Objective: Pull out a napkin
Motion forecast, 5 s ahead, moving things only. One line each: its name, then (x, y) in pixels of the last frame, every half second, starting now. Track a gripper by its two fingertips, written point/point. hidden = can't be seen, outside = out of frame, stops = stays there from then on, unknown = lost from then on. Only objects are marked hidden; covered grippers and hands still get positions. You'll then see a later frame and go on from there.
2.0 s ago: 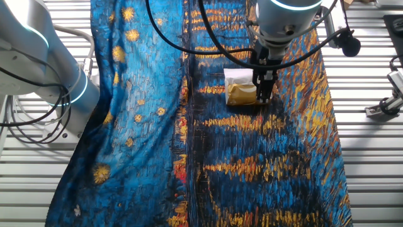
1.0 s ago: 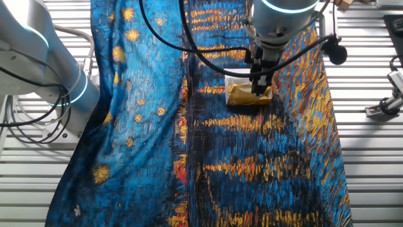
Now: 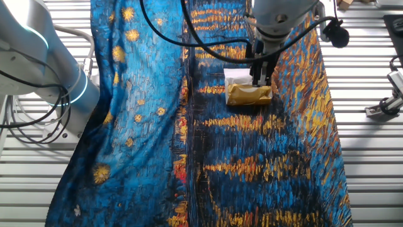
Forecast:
gripper: (256, 85)/(256, 85) (256, 85)/(256, 85) (256, 85)/(256, 85) (256, 85)/(256, 85) (255, 85)/(255, 85) (255, 85)/(255, 85) (255, 84)/(255, 84) (255, 84)/(255, 84) (255, 76)/(255, 76) (253, 60)/(253, 60) (250, 53)/(250, 53)

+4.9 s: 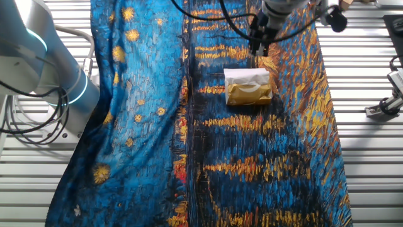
gripper: (250, 54)/(250, 54) (251, 51)/(251, 51) (249, 56)/(249, 56) (248, 60)/(248, 60) (248, 60)/(248, 60) (246, 63)/(246, 63) (246, 63)/(246, 63) (244, 64)/(244, 64) (241, 65)/(241, 66) (239, 65)/(242, 68) (235, 65)/(245, 72)

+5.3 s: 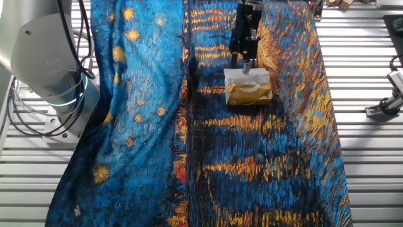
white napkin: (247, 77) (247, 77) (247, 77) (247, 77) (246, 74) (245, 69) (241, 62) (240, 50) (239, 35) (239, 28) (238, 20)
gold tissue pack: (249, 89) (249, 89) (249, 89) (249, 89) (249, 89) (248, 88) (242, 82) (239, 79) stops
gripper: (234, 65)/(245, 73) (236, 68)/(244, 73) (238, 71)/(241, 72) (240, 71)/(240, 71) (241, 66)/(241, 66) (241, 54)/(241, 54) (237, 45)/(237, 45) (242, 29)/(242, 29) (248, 10)/(248, 10) outside outside

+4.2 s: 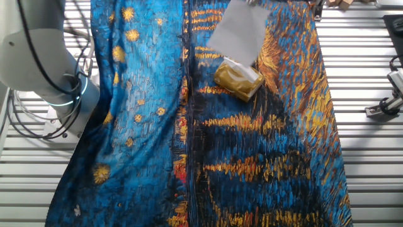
white napkin: (239, 32) (239, 25) (238, 17) (238, 18) (236, 22) stops
gripper: (252, 1)/(252, 1) outside outside (239, 1)/(239, 1) stops

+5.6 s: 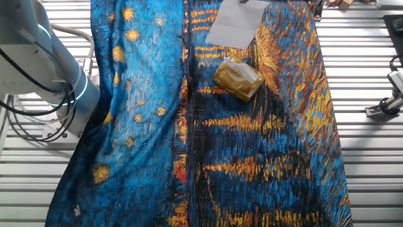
white napkin: (236, 23) (236, 23) (234, 24) (228, 24) (230, 21) (231, 13) (229, 5) (222, 2) (225, 2) (228, 2) (229, 6)
gripper: (241, 3)/(241, 3) (241, 4)/(241, 4) (238, 3)/(238, 3) (231, 3)/(231, 3) (232, 0)/(232, 0) outside outside outside outside stops

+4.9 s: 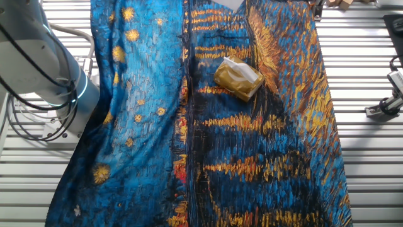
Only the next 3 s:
white napkin: (230, 1) (224, 26) (223, 32) stops

